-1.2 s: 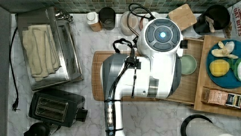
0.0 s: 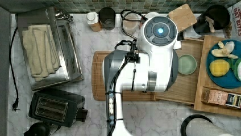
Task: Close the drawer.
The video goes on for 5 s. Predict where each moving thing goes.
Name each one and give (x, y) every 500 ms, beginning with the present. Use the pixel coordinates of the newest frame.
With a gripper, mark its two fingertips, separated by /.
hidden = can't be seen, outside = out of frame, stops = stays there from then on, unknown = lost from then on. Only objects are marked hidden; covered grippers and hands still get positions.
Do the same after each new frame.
wooden drawer with black handle: (178, 69) (178, 69) (178, 69) (178, 69) (178, 69) (178, 69) (180, 70) (185, 70) (193, 72) (202, 73) (212, 74)
small green bowl: (186, 65) (186, 65) (186, 65) (186, 65) (186, 65) (186, 65) (187, 65) (192, 66) (195, 66) hidden hidden
gripper: (146, 55)/(143, 53) (143, 53)/(140, 51) (142, 57)/(139, 56) (135, 48)/(131, 47) (132, 54)/(129, 53) (134, 56)/(131, 55) (145, 61)/(142, 60) (155, 63)/(152, 63) (161, 64)/(158, 64) (172, 65)/(169, 65) (182, 66)/(179, 66)

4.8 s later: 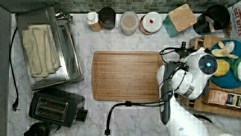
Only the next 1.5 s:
wooden drawer with black handle: (210, 74) (215, 75) stops
gripper: (179, 66)/(176, 65) (185, 66)/(182, 66) stops

